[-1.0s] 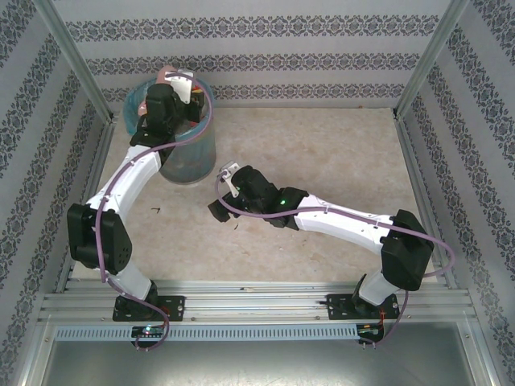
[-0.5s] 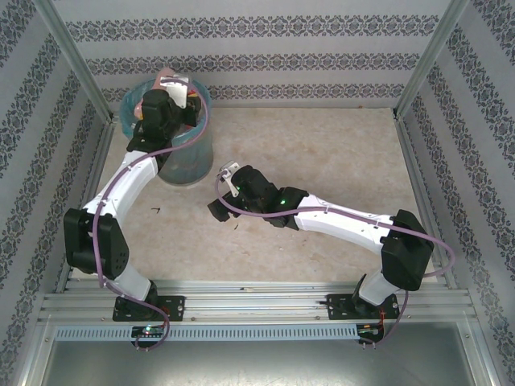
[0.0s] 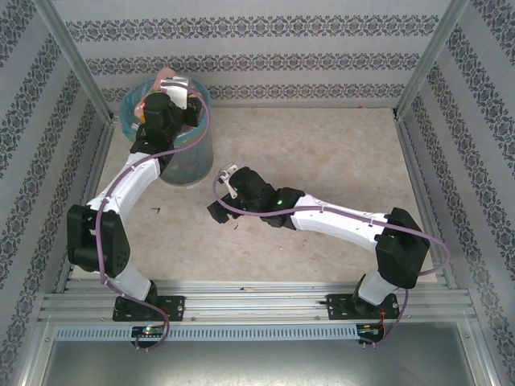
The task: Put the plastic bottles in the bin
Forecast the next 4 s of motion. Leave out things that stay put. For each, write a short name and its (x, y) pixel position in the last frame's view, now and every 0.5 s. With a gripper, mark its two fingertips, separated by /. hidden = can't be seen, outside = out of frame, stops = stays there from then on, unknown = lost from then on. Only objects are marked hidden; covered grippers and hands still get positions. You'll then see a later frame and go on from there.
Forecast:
robot's left gripper: (189, 99)/(196, 100) (190, 98)/(197, 100) (188, 96)/(195, 97) (177, 111)/(198, 112) (146, 81)/(170, 81) (143, 117)/(162, 115) (123, 190)/(143, 183) (145, 192)/(173, 189) (146, 181)/(174, 178)
robot's right gripper: (214, 205)/(238, 188) (214, 205)/(238, 188) (214, 205)/(238, 188) (213, 204)/(237, 187) (212, 205)/(236, 187) (225, 183)/(251, 167) (339, 154)/(370, 156) (331, 178)/(359, 177) (337, 175)/(365, 177)

